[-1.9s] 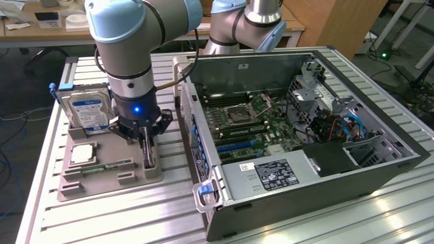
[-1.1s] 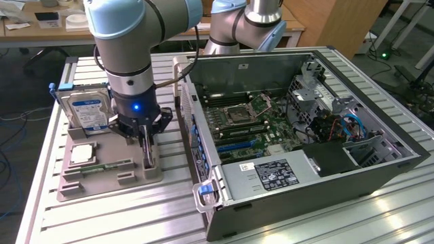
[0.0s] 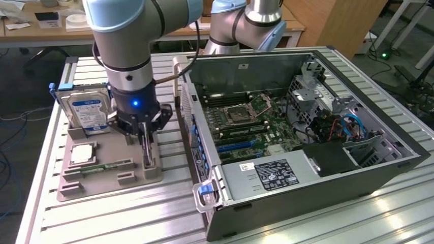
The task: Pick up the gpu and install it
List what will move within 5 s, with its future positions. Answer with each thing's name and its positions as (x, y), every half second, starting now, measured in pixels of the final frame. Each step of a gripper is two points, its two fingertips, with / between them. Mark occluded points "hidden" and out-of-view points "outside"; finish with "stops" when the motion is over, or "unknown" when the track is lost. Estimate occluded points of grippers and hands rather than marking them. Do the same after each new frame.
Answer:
slim graphics card: (146, 144) (146, 142) (146, 141) (145, 139) (145, 138) (145, 137) (144, 136) stops
gripper: (150, 140)/(142, 142) (150, 139)/(142, 140) (150, 138)/(142, 139) (150, 136)/(141, 138) (150, 135)/(141, 136) (149, 134)/(141, 136) (149, 133)/(141, 134) (149, 132)/(141, 134) stops

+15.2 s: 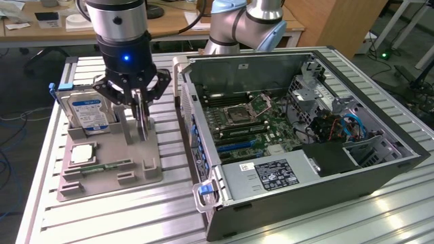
slim graphics card: (141, 117) (140, 115) (140, 114) (140, 112) (140, 111) (139, 109) (139, 108) (139, 106) stops
gripper: (146, 114)/(137, 115) (146, 113)/(136, 114) (146, 111)/(136, 113) (145, 110)/(136, 111) (145, 109)/(136, 110) (145, 107)/(135, 109) (145, 106)/(135, 107) (144, 105)/(135, 106) stops

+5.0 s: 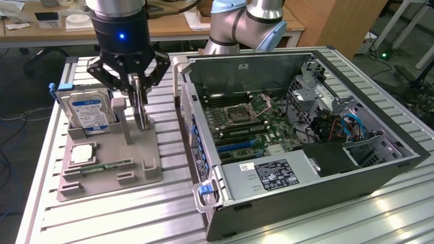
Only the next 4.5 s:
slim graphics card: (138, 103) (138, 102) (138, 101) (138, 100) (138, 99) (138, 97) (137, 96) (137, 94) (136, 91) (136, 88)
gripper: (144, 102)/(134, 103) (144, 101)/(134, 102) (144, 100)/(134, 101) (143, 99)/(134, 100) (143, 98)/(133, 99) (143, 97)/(133, 98) (143, 96)/(133, 97) (142, 93)/(132, 94) (142, 91)/(132, 92) (142, 88)/(131, 89)

